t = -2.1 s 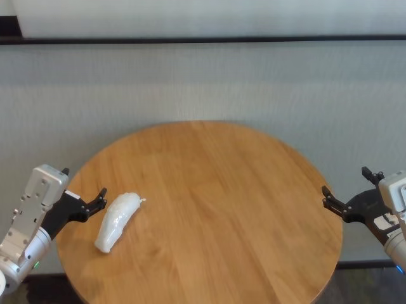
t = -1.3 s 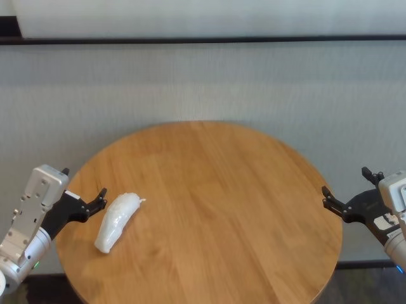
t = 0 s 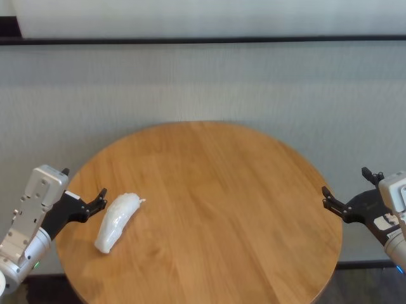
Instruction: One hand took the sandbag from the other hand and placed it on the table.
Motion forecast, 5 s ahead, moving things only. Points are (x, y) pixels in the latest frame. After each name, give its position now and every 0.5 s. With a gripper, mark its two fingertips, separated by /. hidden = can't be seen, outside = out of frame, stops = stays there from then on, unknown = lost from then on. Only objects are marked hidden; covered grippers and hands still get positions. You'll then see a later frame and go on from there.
left gripper: (67, 169)/(105, 189) (67, 170)/(105, 190) (67, 170)/(105, 190) (70, 167)/(107, 186) (74, 181)/(111, 198) (83, 196)/(119, 212) (92, 212)/(128, 227) (96, 216)/(131, 230) (91, 219)/(126, 233) (90, 224)/(124, 238) (88, 225)/(122, 238)

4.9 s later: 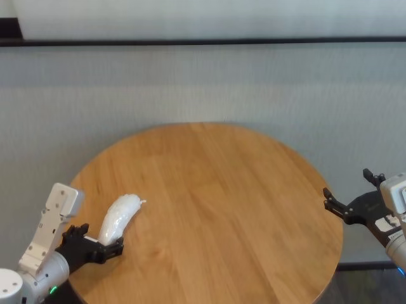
left gripper: (88, 225)/(122, 238) (88, 224)/(122, 237) (87, 225)/(122, 238) (89, 224)/(123, 237) (90, 223)/(124, 237) (89, 223)/(123, 236) (92, 225)/(118, 235) (95, 226)/(114, 234) (95, 227)/(113, 233) stops

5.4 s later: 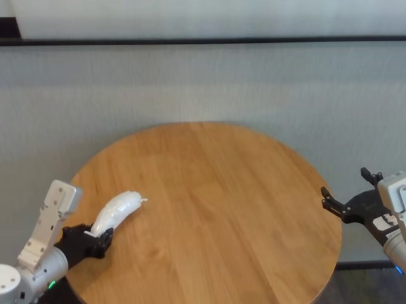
white sandbag: (115, 214) (126, 194) (137, 174) (148, 160) (168, 160) (183, 157) (190, 155) (199, 164) (208, 172) stops
left gripper: (96, 224)/(112, 229) (105, 203)/(121, 210) (114, 181)/(129, 190) (122, 167)/(137, 178) (142, 167)/(157, 178) (157, 165)/(172, 175) (164, 164)/(179, 175) (172, 170)/(186, 183) (180, 177)/(193, 191) stops
right gripper: (322, 187)/(362, 168) (322, 187)/(362, 168) (323, 187)/(363, 168) (323, 186)/(363, 167) (324, 186)/(364, 167) (324, 186)/(364, 167) (320, 186)/(360, 166) (309, 187)/(348, 163) (298, 187)/(336, 160) (285, 182)/(323, 149) (268, 196)/(300, 156)

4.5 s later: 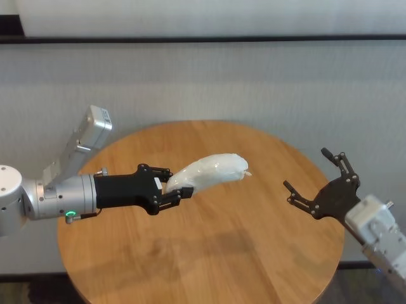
right gripper: (285, 182)/(323, 149) (268, 196)/(300, 156) (250, 196)/(277, 155) (237, 196)/(257, 154) (231, 192)/(245, 150) (227, 189)/(239, 147) (225, 189)/(234, 148) (220, 188)/(229, 148) (215, 187)/(223, 146) (213, 186)/(221, 145) (212, 186)/(219, 144)

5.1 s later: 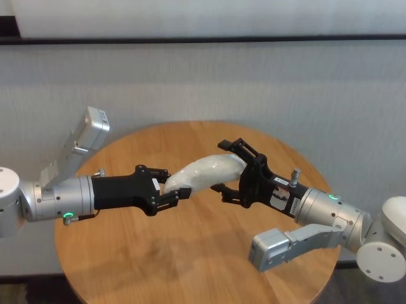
right gripper: (211, 186)/(219, 144) (211, 186)/(219, 143) (212, 184)/(218, 145) (213, 180)/(218, 148) (214, 177)/(217, 151) stops

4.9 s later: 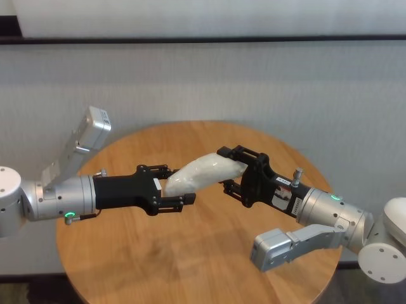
white sandbag: (206, 174) (206, 174) (206, 174) (206, 174) (206, 175) (205, 175) (205, 175) (207, 174) (221, 167) (254, 154) (271, 147)
left gripper: (180, 172)/(195, 198) (181, 170)/(196, 200) (179, 167)/(195, 200) (177, 164)/(193, 198) (158, 153)/(178, 189) (129, 145)/(155, 179) (105, 152)/(138, 181) (108, 150)/(140, 179) stops
right gripper: (216, 178)/(218, 151) (216, 178)/(219, 151) (216, 178)/(219, 151) (216, 178)/(219, 151) (216, 179)/(219, 152) (216, 179)/(219, 152) (216, 179)/(219, 152) (218, 178)/(221, 151) (232, 172)/(235, 146) (264, 161)/(269, 136) (280, 156)/(289, 132)

